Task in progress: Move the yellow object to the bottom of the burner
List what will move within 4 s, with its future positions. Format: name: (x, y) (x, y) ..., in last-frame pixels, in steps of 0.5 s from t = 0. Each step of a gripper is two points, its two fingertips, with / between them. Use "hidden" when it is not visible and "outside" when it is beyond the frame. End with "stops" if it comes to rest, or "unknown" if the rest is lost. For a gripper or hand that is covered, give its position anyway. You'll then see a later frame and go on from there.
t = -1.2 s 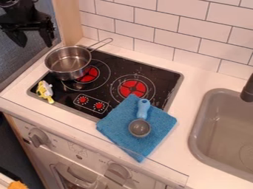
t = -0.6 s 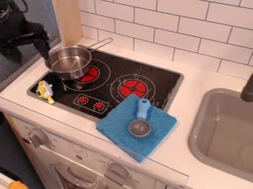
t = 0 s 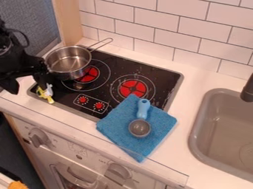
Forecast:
yellow and white toy: (45, 91) (42, 93) (41, 93) (32, 97) (37, 81) (69, 74) (100, 67) (125, 61) (126, 60)
black robot gripper: (15, 94)/(44, 90) (26, 98)/(50, 95) (33, 98)/(52, 96) (24, 103)/(43, 100) (29, 86)/(48, 82) (61, 78)/(79, 76) (93, 71)/(109, 70) (118, 66)/(135, 66) (116, 68)/(137, 69)

